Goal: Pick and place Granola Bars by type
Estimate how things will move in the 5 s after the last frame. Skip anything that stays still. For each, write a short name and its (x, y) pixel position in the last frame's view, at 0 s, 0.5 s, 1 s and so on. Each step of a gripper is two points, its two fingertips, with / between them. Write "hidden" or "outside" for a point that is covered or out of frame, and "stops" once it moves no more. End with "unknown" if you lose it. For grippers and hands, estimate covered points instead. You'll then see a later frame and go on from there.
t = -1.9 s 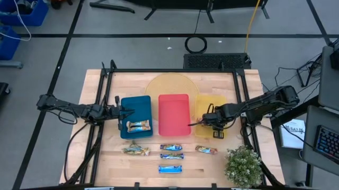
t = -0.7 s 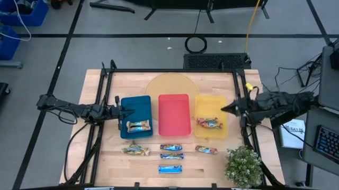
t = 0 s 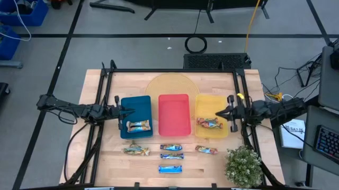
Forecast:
robot's left gripper: (135, 110)/(136, 111) (135, 109)/(136, 111) (135, 112)/(135, 114) (139, 121)/(139, 121) (131, 140)/(132, 144) (129, 149)/(129, 157) (132, 150)/(132, 158) (130, 150)/(130, 158) (131, 156)/(131, 163) (133, 155)/(132, 163) (130, 153)/(130, 161)

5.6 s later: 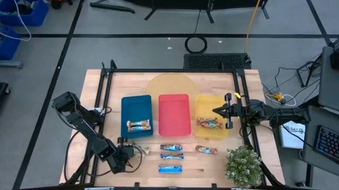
green granola bar: (130, 150) (132, 139) (134, 128) (136, 119) stops
robot's left gripper: (130, 155)/(129, 160) (132, 152)/(131, 154) (134, 116)/(134, 118) (132, 118)/(132, 122) (140, 117)/(140, 125) (137, 113)/(137, 113) (136, 115)/(136, 115) (136, 117)/(136, 117) (136, 114)/(136, 116) stops
robot's right gripper: (211, 111)/(211, 111) (211, 111)/(211, 111) (211, 111)/(211, 111) (211, 111)/(211, 111) (211, 111)/(211, 111) (211, 111)/(211, 111) (211, 111)/(211, 111) (211, 111)/(211, 111) (212, 111)/(212, 111) (209, 104)/(209, 104) (197, 115)/(197, 115)

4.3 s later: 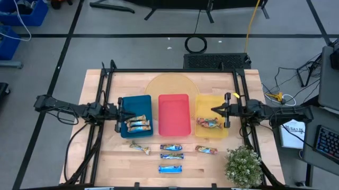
robot's right gripper: (212, 108)/(212, 108) (202, 108)/(202, 108) (195, 124)/(195, 124) (206, 140)/(206, 140) (203, 156)/(202, 153) (200, 159)/(198, 149) (201, 156)/(200, 147) (207, 153)/(208, 144) (213, 151)/(217, 143) stops

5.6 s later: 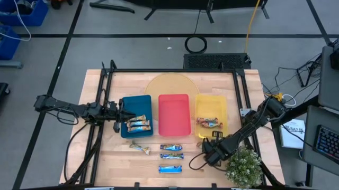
red granola bar: (207, 148) (202, 147) (208, 116) (208, 114) stops
robot's left gripper: (136, 115)/(136, 116) (136, 115)/(136, 116) (136, 115)/(136, 116) (136, 114)/(136, 116) (136, 114)/(136, 116) (136, 115)/(136, 116) (138, 115)/(138, 116) (138, 113)/(138, 115) (138, 114)/(138, 116) (146, 132)/(146, 134) (147, 155)/(146, 158)
robot's right gripper: (211, 151)/(211, 148) (204, 149)/(204, 147) (211, 118)/(211, 116) (211, 121)/(211, 118) (208, 119)/(208, 112) (217, 110)/(217, 110) (213, 115)/(213, 115) (212, 116)/(212, 116) (215, 116)/(215, 116) (214, 113)/(214, 113) (214, 113)/(214, 113)

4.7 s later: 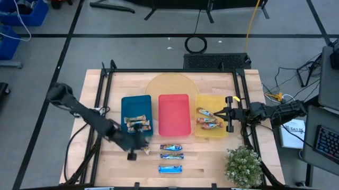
green granola bar: (139, 148) hidden hidden hidden hidden (130, 116) hidden hidden (136, 116) stops
robot's left gripper: (149, 144)/(149, 145) (148, 153)/(146, 160) (146, 145)/(143, 157) (144, 148)/(143, 156) (145, 151)/(144, 152) (138, 120)/(138, 121) (139, 113)/(139, 114) (138, 120)/(138, 121) (142, 120)/(141, 123) (136, 113)/(136, 113) (136, 115)/(136, 116)

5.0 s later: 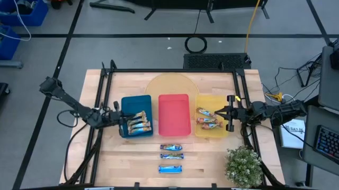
blue granola bar: (171, 147) (171, 147) (171, 147) (171, 147) (171, 147) (171, 147) (171, 148) (169, 149) (171, 127) (171, 113) (173, 116)
robot's right gripper: (214, 112)/(214, 112) (204, 108)/(204, 108) (181, 140)/(180, 136) (177, 158)/(175, 148) (175, 154)/(174, 147) (176, 151)/(175, 143) (176, 150)/(175, 145) (175, 149)/(174, 147) (175, 131)/(174, 128) (176, 113)/(175, 111) (177, 116)/(177, 114)

